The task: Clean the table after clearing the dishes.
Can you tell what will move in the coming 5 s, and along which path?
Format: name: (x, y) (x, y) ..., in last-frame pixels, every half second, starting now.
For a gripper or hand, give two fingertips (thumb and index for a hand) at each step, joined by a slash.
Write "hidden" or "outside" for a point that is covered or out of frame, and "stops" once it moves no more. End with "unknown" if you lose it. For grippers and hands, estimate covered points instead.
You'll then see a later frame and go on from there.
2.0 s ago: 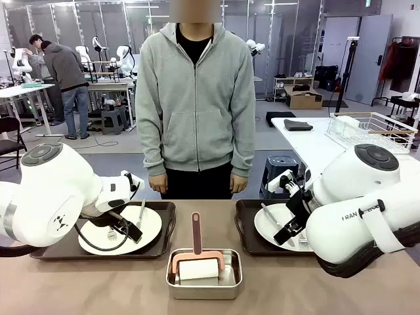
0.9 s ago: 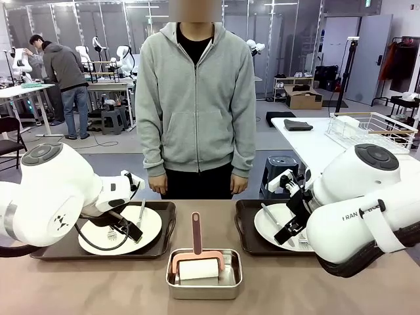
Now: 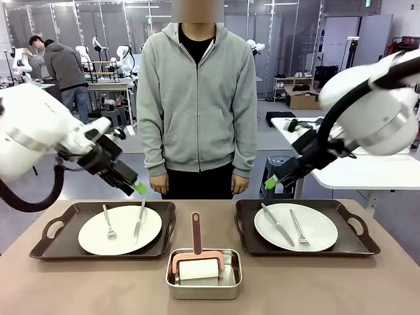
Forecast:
dark brown tray: (106, 231) (106, 231) (106, 231) (106, 231) (106, 231) (106, 231) (140, 213) (210, 180) (269, 151) (285, 142) (303, 143)
white plate: (120, 230) (120, 230) (120, 230) (120, 230) (120, 230) (120, 230) (152, 210) (216, 175) (270, 147) (283, 139) (299, 139)
metal fork: (109, 223) (109, 223) (109, 223) (109, 223) (109, 223) (109, 223) (138, 206) (201, 175) (260, 149) (279, 140) (296, 140)
metal table knife: (139, 222) (139, 222) (139, 222) (139, 222) (139, 222) (139, 222) (166, 203) (221, 171) (268, 144) (280, 135) (297, 136)
hand on the left: (167, 190)/(165, 194) (167, 190)/(164, 194) (169, 190)/(166, 194) (164, 189)/(162, 195) (136, 194)/(131, 199) (91, 206)/(82, 210) (96, 197)/(86, 203) (161, 175)/(153, 183) (247, 158)/(240, 164) (288, 150)/(281, 156) (305, 149)/(299, 156)
hand on the right: (232, 189)/(234, 194) (232, 189)/(234, 194) (234, 190)/(236, 194) (234, 190)/(235, 195) (217, 192)/(217, 199) (184, 202)/(188, 210) (190, 190)/(197, 196) (228, 161)/(235, 164) (253, 135)/(261, 138) (249, 126)/(257, 129) outside
robot's left gripper: (143, 191)/(132, 192) (78, 154)/(79, 169) (10, 154)/(9, 173) outside outside outside outside outside outside outside (105, 149)/(100, 148)
robot's right gripper: (284, 184)/(270, 184) (325, 176)/(320, 160) (396, 183)/(391, 161) outside/(416, 171) outside stops

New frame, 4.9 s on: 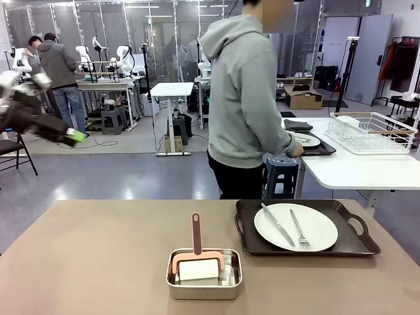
dark brown tray: (299, 143) (316, 142) stops
white plate: (296, 139) (312, 138) stops
metal fork: (293, 140) (309, 140) (310, 140) (310, 139) (311, 138) (310, 113) (319, 104) (335, 103) (351, 103) (359, 112) (355, 125)
metal table knife: (293, 136) (310, 135) stops
dark gray cloth: (298, 125) (298, 125) (298, 125) (298, 125) (295, 122) (303, 104) (316, 108) hidden hidden hidden hidden
hand on the left: (303, 150)/(297, 156) (316, 146)/(310, 154) (315, 140)/(310, 147) (313, 133)/(309, 137) (312, 134)/(308, 139) (318, 115)/(313, 122) (318, 104)/(316, 113) (335, 104)/(333, 112) (352, 104)/(350, 111) (361, 111)/(358, 117) (337, 122)/(333, 128)
hand on the right: outside outside outside outside outside (297, 97)/(303, 101) (308, 98)/(317, 102) outside outside outside outside
robot's left gripper: (88, 142)/(82, 145) (136, 196)/(141, 184) (139, 211)/(146, 197) (142, 210)/(150, 197) (181, 215)/(186, 204) (192, 217)/(195, 209) (193, 219)/(195, 212) (194, 226)/(198, 220) (195, 235)/(199, 230) (197, 240)/(200, 236) (199, 239)/(200, 238)

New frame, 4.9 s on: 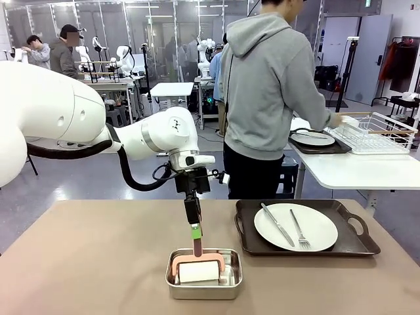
pink lint roller: (198, 257) (198, 258) (198, 248) (181, 221) (165, 194) (166, 194) (161, 194) (150, 198) (159, 208) (160, 217) (154, 223)
white plate: (313, 138) (313, 138) (313, 138) (313, 138) (313, 138) (313, 138) (313, 138) (313, 138) (313, 138) (306, 128) (305, 120)
metal table knife: (311, 135) (309, 136) (311, 125) (310, 115) (308, 106) (329, 105) (342, 109) (342, 118) stops
hand on the left: (345, 119)/(341, 125) (306, 135)/(301, 139) (319, 122)/(316, 129) (314, 114)/(310, 122) (308, 105)/(304, 114) (332, 101)/(330, 109) (346, 102)/(344, 109) (341, 117)/(337, 124) (323, 139)/(316, 148) (313, 127)/(307, 135) (310, 117)/(305, 124)
robot's left gripper: (199, 240)/(200, 238) (199, 239)/(200, 239) (199, 228)/(200, 227) (184, 177)/(183, 177) (163, 177)/(160, 175) (165, 177)/(161, 176) (165, 176)/(161, 175) (144, 183)/(138, 183) (153, 193)/(148, 196) (155, 207)/(150, 210) (145, 211)/(140, 214)

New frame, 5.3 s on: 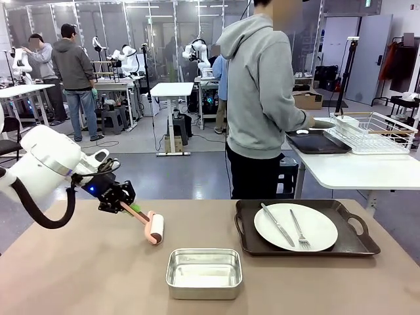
pink lint roller: (148, 223) (133, 224) (131, 223) (130, 223) (117, 222) (89, 220) (61, 219) (40, 217) (28, 203) (22, 190) (23, 190)
white plate: (312, 123) (305, 118) (313, 119) (339, 105) (397, 86) (393, 101) (390, 117) (389, 121) stops
dark gray cloth: (315, 123) (310, 116) (309, 113) hidden (296, 123) hidden hidden (299, 121) (297, 124) stops
hand on the left: (314, 121)/(309, 127) (309, 114)/(304, 123) (316, 117)/(310, 124) (345, 104)/(342, 113) (398, 87)/(395, 96) (397, 99)/(393, 109) (396, 112)/(390, 122) (341, 134)/(335, 143) (294, 156)/(286, 163) (275, 167)/(266, 172) (279, 165)/(268, 170)
hand on the right: outside (304, 108)/(315, 114) (296, 105)/(303, 109) outside outside outside outside outside outside (284, 129)/(291, 128) outside
robot's left gripper: (138, 211)/(134, 214) (123, 212)/(119, 215) (121, 210)/(117, 213) (121, 210)/(117, 213) (108, 210)/(105, 213) (77, 209)/(73, 211) (49, 206)/(44, 208) (31, 203)/(26, 204) (23, 199)/(17, 199) (14, 170)/(8, 170) (17, 177)/(11, 177)

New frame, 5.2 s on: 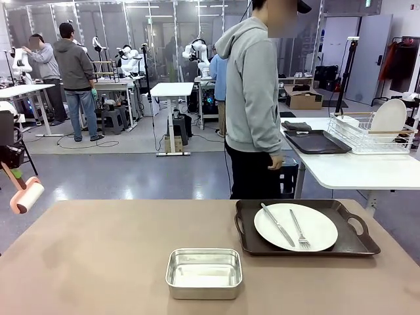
pink lint roller: (23, 190) (23, 190) (30, 189) (66, 190) (116, 198) (161, 212) (190, 228) (199, 243) (200, 249) stops
hand on the left: (280, 164)/(269, 169) (261, 168)/(252, 172) (215, 178)/(209, 182) (168, 185)/(165, 190) (161, 186)/(159, 191) (177, 189)/(174, 195) (176, 194)/(173, 199) (164, 196)/(161, 202) (162, 197)/(158, 202) (165, 196)/(162, 202) (169, 196)/(166, 202)
hand on the right: outside (275, 156)/(277, 159) (258, 166)/(260, 170) (237, 179)/(238, 184) (230, 189)/(232, 194) (245, 195)/(247, 200) (247, 197)/(249, 202) (237, 197)/(239, 202) (234, 197)/(237, 202) (237, 197)/(240, 202) (240, 197)/(243, 202)
robot's left gripper: (17, 176)/(11, 176) (17, 175)/(11, 175) (18, 175)/(12, 175) (55, 172)/(52, 170) (111, 180)/(112, 177) (166, 199)/(167, 194) (192, 211)/(193, 207) (202, 230)/(203, 226) (203, 236)/(204, 232) stops

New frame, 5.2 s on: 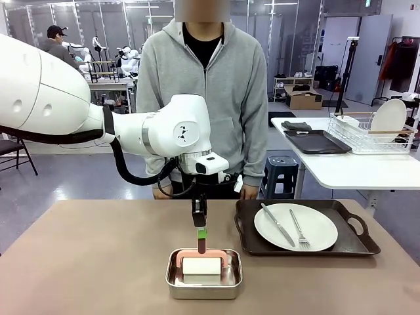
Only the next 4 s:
hand on the left: (171, 196)/(167, 201) (177, 196)/(174, 202) (184, 197)/(180, 202) (190, 195)/(187, 200) (184, 197)/(181, 202) (178, 196)/(175, 201) (167, 196)/(164, 201) stops
hand on the right: (241, 197)/(244, 201) (249, 197)/(252, 201) (257, 196)/(260, 201) (273, 196)/(275, 201) (264, 196)/(267, 201) (254, 198)/(257, 203) (241, 198)/(244, 203) stops
robot's left gripper: (204, 237)/(204, 233) (203, 239)/(205, 230) (203, 235)/(205, 223) (202, 232)/(205, 216) (202, 233)/(205, 217) (195, 214)/(196, 200) (156, 160)/(144, 161) (76, 137)/(64, 159) (33, 155)/(26, 176)

